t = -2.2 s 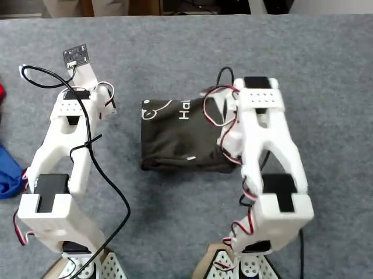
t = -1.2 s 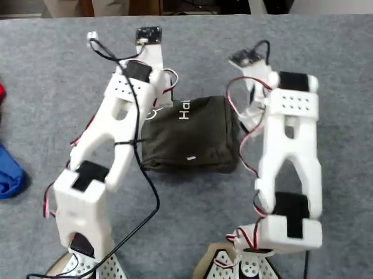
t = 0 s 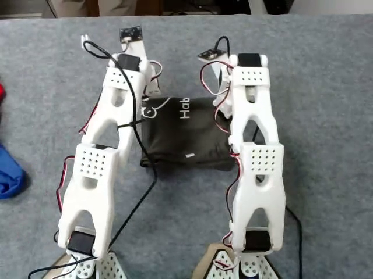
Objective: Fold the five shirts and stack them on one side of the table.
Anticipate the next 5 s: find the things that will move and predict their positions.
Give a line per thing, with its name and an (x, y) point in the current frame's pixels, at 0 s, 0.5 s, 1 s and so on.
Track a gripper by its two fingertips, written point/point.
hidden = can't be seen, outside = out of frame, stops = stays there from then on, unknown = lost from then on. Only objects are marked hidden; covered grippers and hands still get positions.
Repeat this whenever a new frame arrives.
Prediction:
left gripper: (145, 106)/(152, 104) (145, 108)/(152, 106) (144, 106)/(151, 104) (142, 103)/(149, 101) (142, 105)/(149, 104) (143, 107)/(150, 106) (145, 110)/(151, 109) (147, 111)/(154, 111) (145, 110)/(154, 110) (143, 124)/(154, 124) (144, 151)/(156, 151)
right gripper: (223, 119)/(230, 116) (223, 115)/(230, 112) (228, 107)/(235, 103) (234, 105)/(241, 101) (228, 121)/(235, 118) (223, 138)/(230, 134) (221, 152)/(228, 148) (226, 154)/(233, 150) (232, 133)/(239, 129) (233, 107)/(240, 103) (225, 104)/(233, 100)

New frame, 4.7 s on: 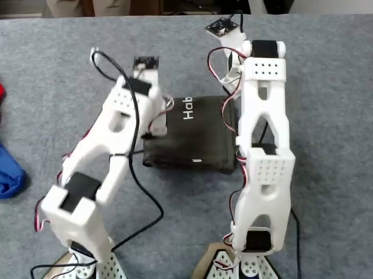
left gripper: (146, 138)/(158, 138) (143, 159)/(155, 159) (144, 164)/(151, 165) (143, 146)/(150, 146) (141, 128)/(149, 127) (140, 116)/(150, 115) (139, 114)/(153, 113) (139, 113)/(156, 112) (140, 118)/(157, 117) (136, 109)/(155, 108) (131, 99)/(150, 100)
right gripper: (232, 99)/(240, 95) (220, 107)/(228, 103) (221, 110)/(228, 107) (225, 110)/(232, 107) (229, 110)/(236, 107) (231, 112)/(238, 108) (229, 116)/(237, 112) (228, 119)/(236, 116) (222, 131)/(231, 128) (227, 139)/(237, 137) (226, 156)/(237, 154)

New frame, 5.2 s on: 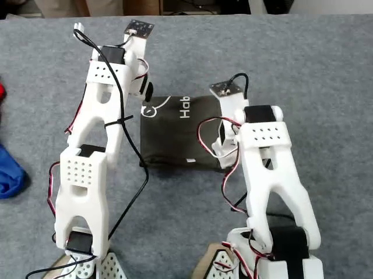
dark olive shirt with white print: (188, 133) (188, 133) (188, 133) (188, 133) (188, 133) (188, 132) (188, 132) (188, 132) (190, 132) (199, 129) (233, 136)
left gripper: (129, 98)/(148, 101) (126, 99)/(143, 105) (128, 98)/(147, 101) (131, 99)/(150, 98) (135, 102)/(152, 96) (142, 107)/(156, 101) (148, 111)/(159, 106) (152, 111)/(156, 109) (154, 111)/(159, 110) (163, 108)/(167, 107) (198, 116)/(202, 114)
right gripper: (221, 166)/(233, 163) (205, 153)/(220, 159) (203, 157)/(218, 163) (206, 159)/(217, 163) (211, 160)/(216, 162) (211, 160)/(216, 162) (211, 160)/(216, 162) (212, 159)/(216, 162) (216, 158)/(220, 160) (225, 151)/(229, 154) (261, 153)/(265, 156)

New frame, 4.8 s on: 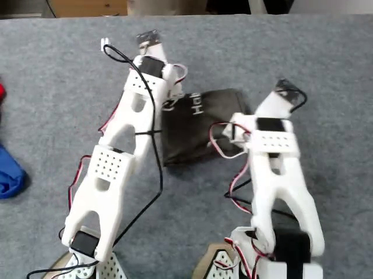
dark olive shirt with white print: (206, 126) (274, 151) (322, 181) (333, 195) stops
left gripper: (170, 105)/(174, 103) (240, 131)/(244, 130) (286, 161)/(290, 162) (290, 171)/(305, 173) (270, 147)/(288, 148) (185, 95)/(202, 92) (99, 73)/(116, 65) (75, 81)/(91, 72) (0, 102)/(12, 92) outside outside
right gripper: (233, 143)/(238, 146) (302, 167)/(306, 171) (350, 196)/(353, 200) (355, 201)/(362, 210) (356, 196)/(364, 206) (309, 160)/(320, 167) (254, 158)/(268, 162) (239, 155)/(254, 156) (222, 154)/(237, 153) (200, 155)/(216, 151) (192, 154)/(207, 149)

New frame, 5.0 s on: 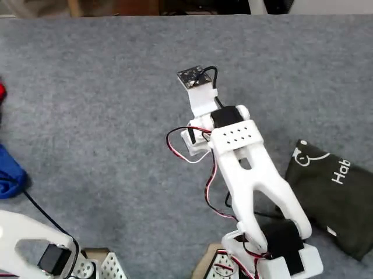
teal shirt: hidden hidden (6, 115) (14, 118) (36, 113) (101, 103) (110, 108) (115, 112) (121, 122) stops
left gripper: outside outside outside outside (25, 100)/(29, 98) (95, 96)/(101, 95) (109, 102)/(115, 102) (113, 105)/(122, 105) (112, 111)/(134, 110) outside outside
right gripper: (192, 154)/(207, 149) (192, 154)/(207, 149) (192, 154)/(207, 149) (192, 154)/(207, 149) (194, 153)/(209, 148) (201, 148)/(216, 144) (201, 148)/(216, 144) (201, 149)/(216, 145) (195, 145)/(210, 140) (169, 138)/(183, 132) (142, 131)/(157, 123)

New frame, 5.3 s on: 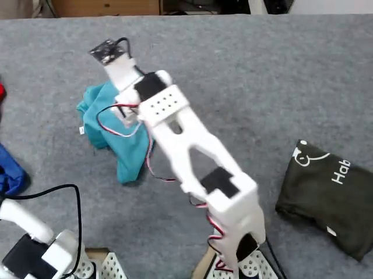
teal shirt: (121, 122) (121, 121) (150, 110) (172, 101) (177, 99) (177, 99) (177, 99) (177, 99) (177, 98) (145, 91) (90, 78)
left gripper: outside outside (45, 144)/(61, 132) (76, 130)/(90, 119) (127, 106)/(137, 98) (118, 98)/(129, 88) (110, 89)/(122, 78) (111, 87)/(121, 78) (116, 87)/(122, 81) (97, 67)/(102, 63) (63, 35)/(68, 30)
right gripper: (126, 127)/(140, 118) (124, 127)/(134, 121) (170, 106)/(176, 104) (202, 97)/(208, 96) (209, 99)/(215, 98) (209, 99)/(215, 98) (209, 99)/(215, 98) (209, 99)/(215, 98) (208, 99)/(216, 98) (194, 96)/(204, 94) (171, 91)/(184, 87)

